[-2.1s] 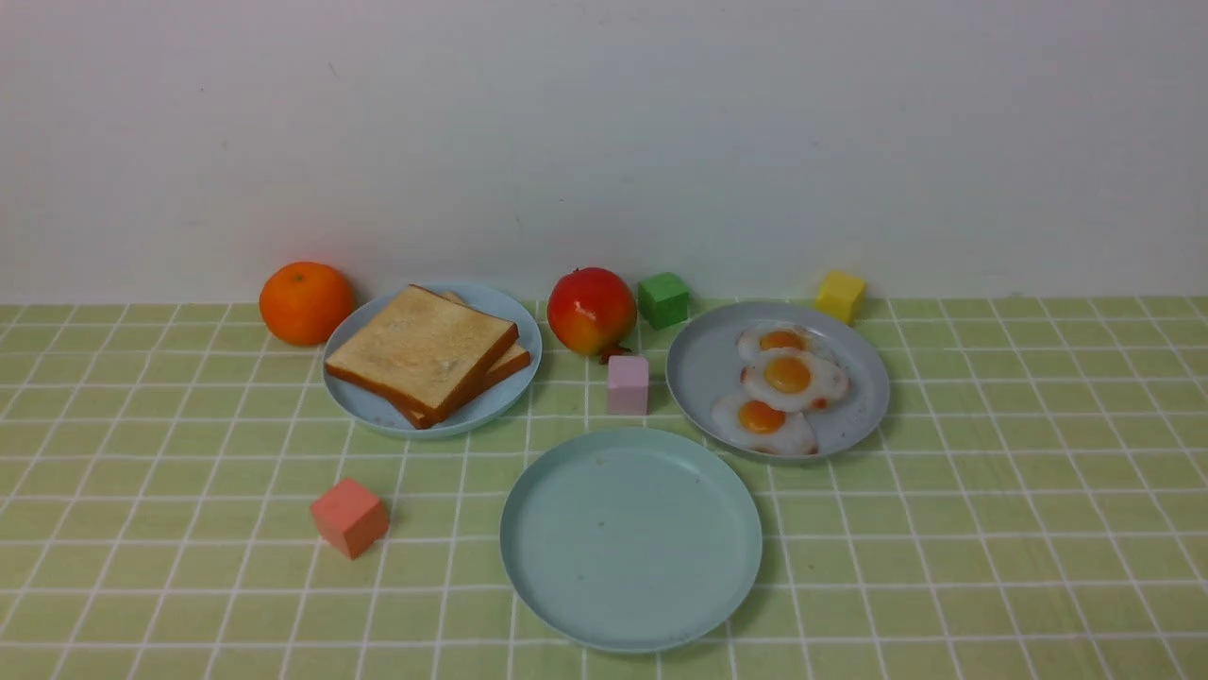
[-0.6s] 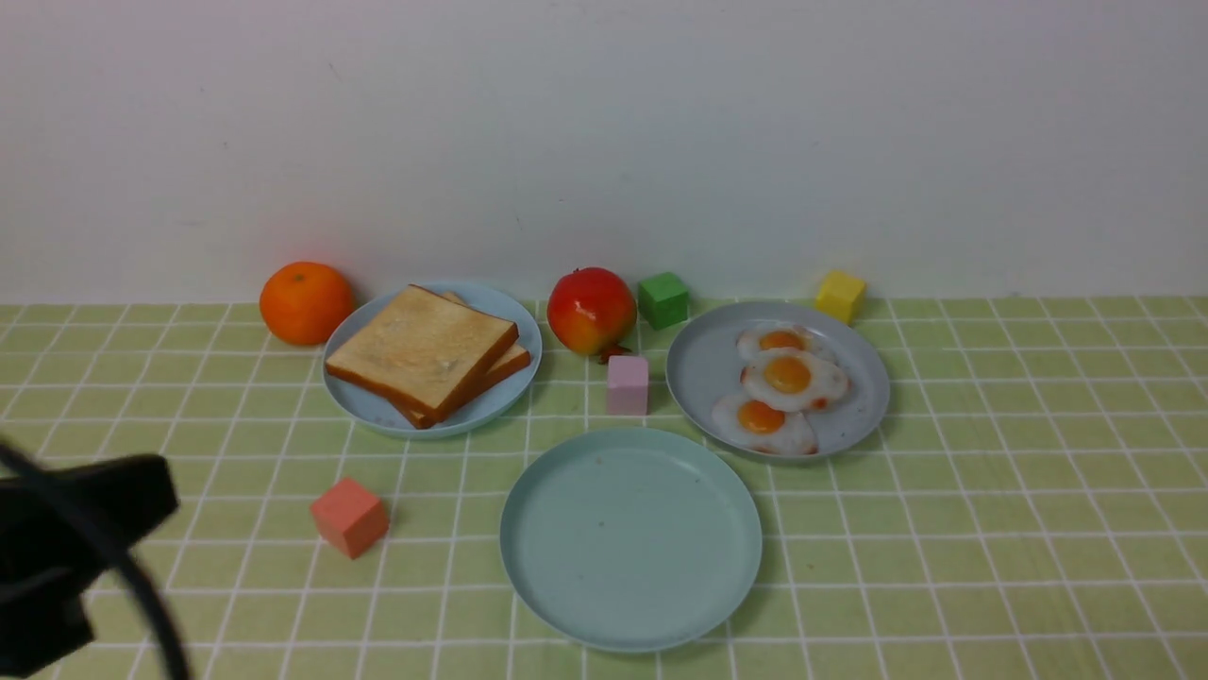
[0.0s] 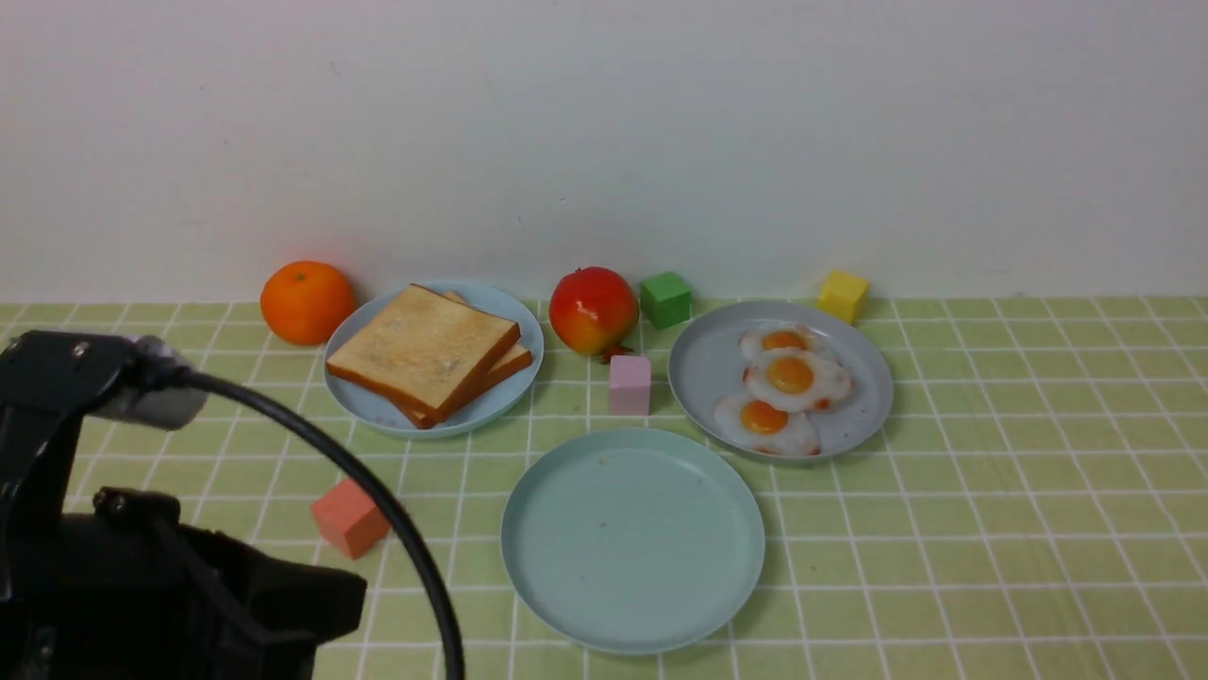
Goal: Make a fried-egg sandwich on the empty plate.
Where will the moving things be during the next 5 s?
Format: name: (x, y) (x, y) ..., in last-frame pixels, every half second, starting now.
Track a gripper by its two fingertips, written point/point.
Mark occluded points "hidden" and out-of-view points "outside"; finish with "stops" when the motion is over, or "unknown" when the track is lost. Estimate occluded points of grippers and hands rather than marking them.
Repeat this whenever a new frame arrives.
slice of toast: (421, 351) (421, 351) (421, 351) (421, 351) (419, 353) (398, 332) (475, 396) (552, 460) (629, 523) (633, 549) (634, 544)
robot's left gripper: (347, 603)/(347, 603) (422, 446)/(422, 446) (452, 346)/(453, 346) (428, 348)/(480, 376) (435, 375)/(459, 390) (426, 336)/(430, 338) (565, 411)/(569, 414) (621, 500)/(625, 504) (644, 550)/(647, 554) (617, 528)/(662, 583) (602, 308)/(602, 308)
robot's right gripper: outside outside outside outside outside outside outside outside outside outside (1023, 418)/(1048, 414)

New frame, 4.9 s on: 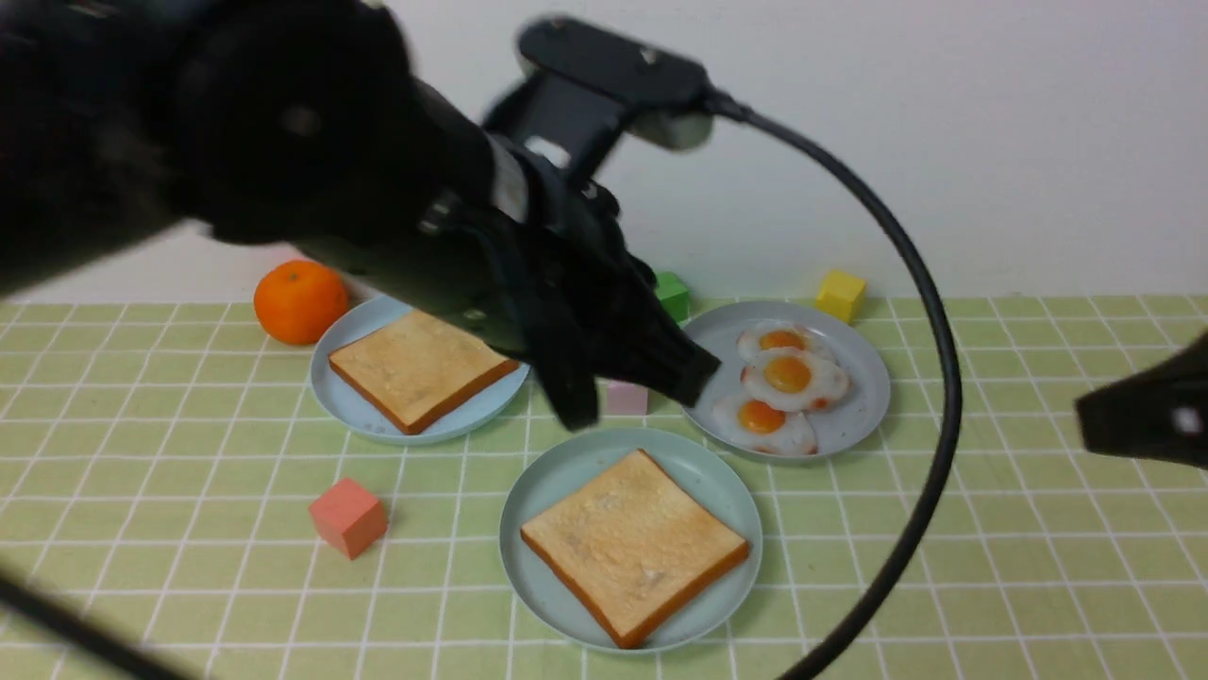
fried egg: (795, 378) (795, 378) (795, 378) (795, 378) (795, 382) (795, 380) (790, 380) (784, 380) (789, 365) (670, 436) (608, 506)
robot's left gripper: (635, 353)/(651, 363) (349, 474)/(349, 474) (329, 457)/(329, 457) (330, 454)/(330, 454) (330, 454)/(330, 454) (331, 455)/(331, 455) (332, 455)/(332, 455) (334, 457)/(334, 457) (332, 466)/(332, 466) (353, 491)/(353, 491) (340, 491)/(340, 491)
robot's right gripper: (1098, 424)/(1119, 418) (898, 376)/(934, 392) (832, 345)/(874, 366) (799, 362)/(842, 380) (807, 358)/(851, 373) (812, 371)/(857, 388) (806, 368)/(849, 386) (801, 378)/(838, 394) (819, 342)/(828, 345) (709, 394)/(719, 398) (640, 471)/(650, 475)

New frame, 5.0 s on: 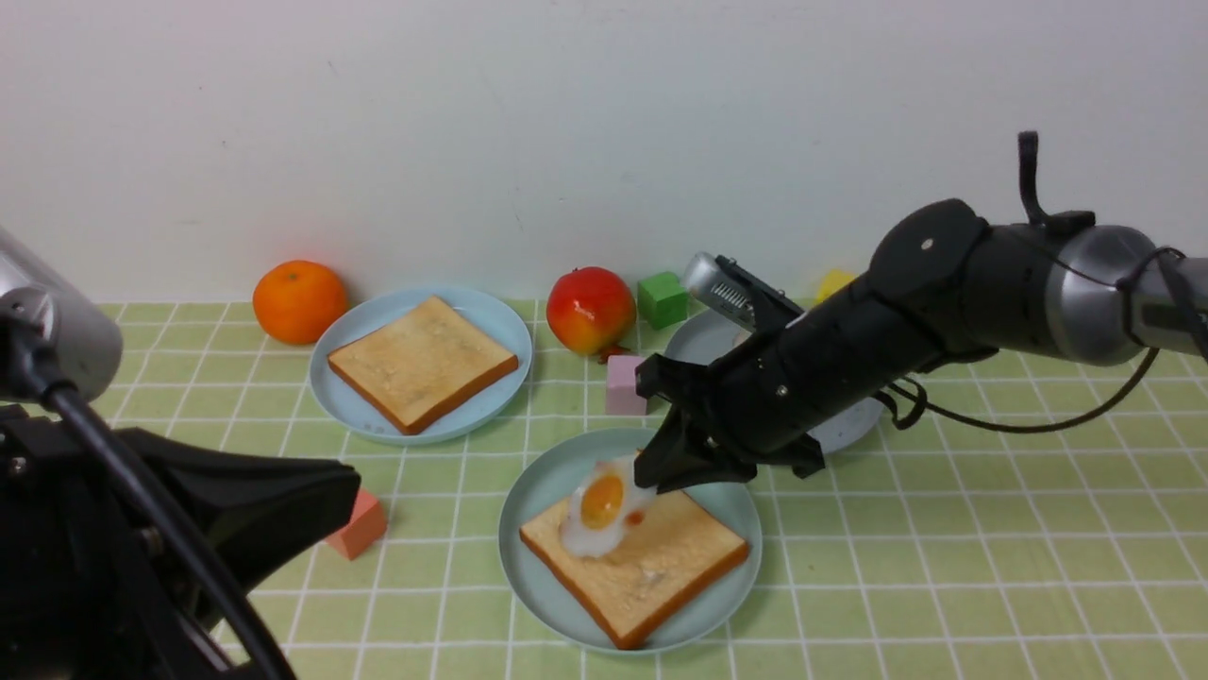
slice of toast: (423, 363) (423, 363) (423, 363) (423, 363) (423, 363) (420, 362) (431, 358) (544, 372) (630, 493) (616, 482) (620, 496)
fried egg: (608, 506) (618, 516) (628, 525) (630, 527) (630, 527) (630, 527) (630, 527) (630, 527) (630, 527) (630, 527) hidden
robot's left gripper: (340, 491)/(340, 491) (336, 500)/(338, 502) (451, 538)/(451, 538) (444, 376)/(445, 376) (416, 354)/(461, 377) (425, 392)/(454, 410) (420, 350)/(423, 352) (531, 443)/(533, 447) (609, 532)/(610, 536) (611, 490)/(614, 493) (637, 528)/(640, 531)
robot's right gripper: (640, 471)/(650, 475) (699, 512)/(744, 520) (972, 317)/(998, 312) outside outside outside outside outside outside outside outside

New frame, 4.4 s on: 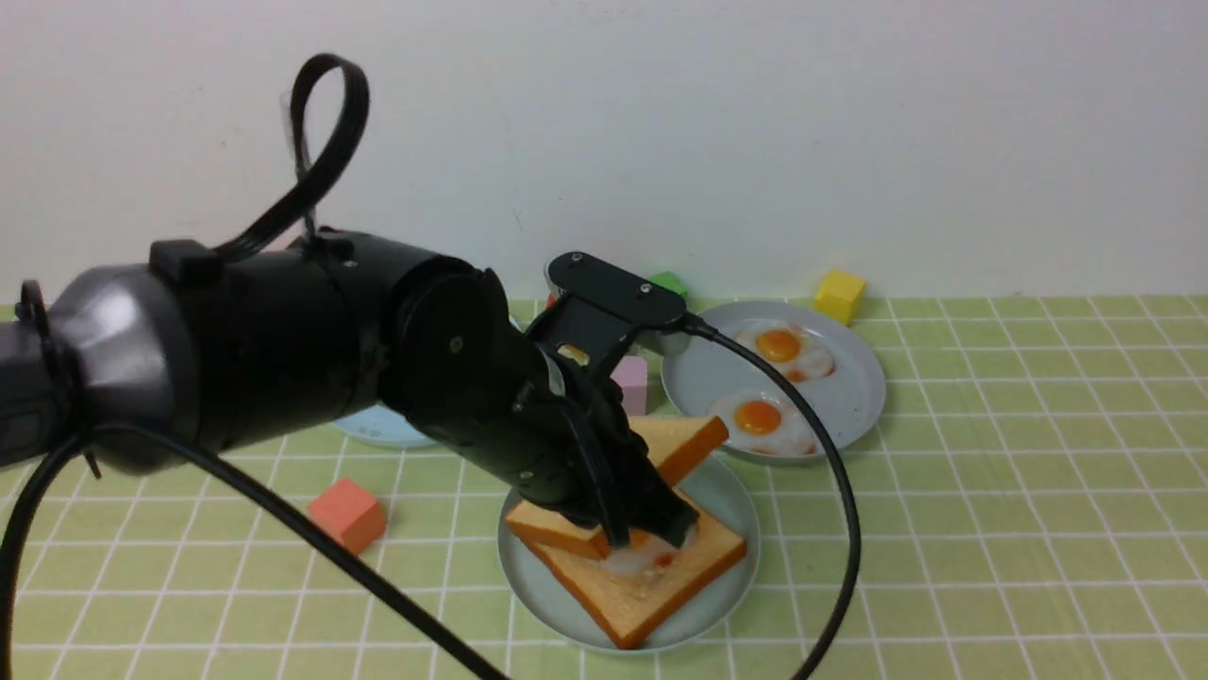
slice of toast: (615, 480) (619, 493) (623, 507) (630, 533) stops
robot's left gripper: (633, 501)/(636, 503) (639, 523)/(642, 527) (638, 536)/(642, 540) (642, 532)/(670, 555) (649, 435)/(669, 449) (324, 414)/(324, 414) (278, 637)/(278, 637) (280, 648)/(280, 648) stops

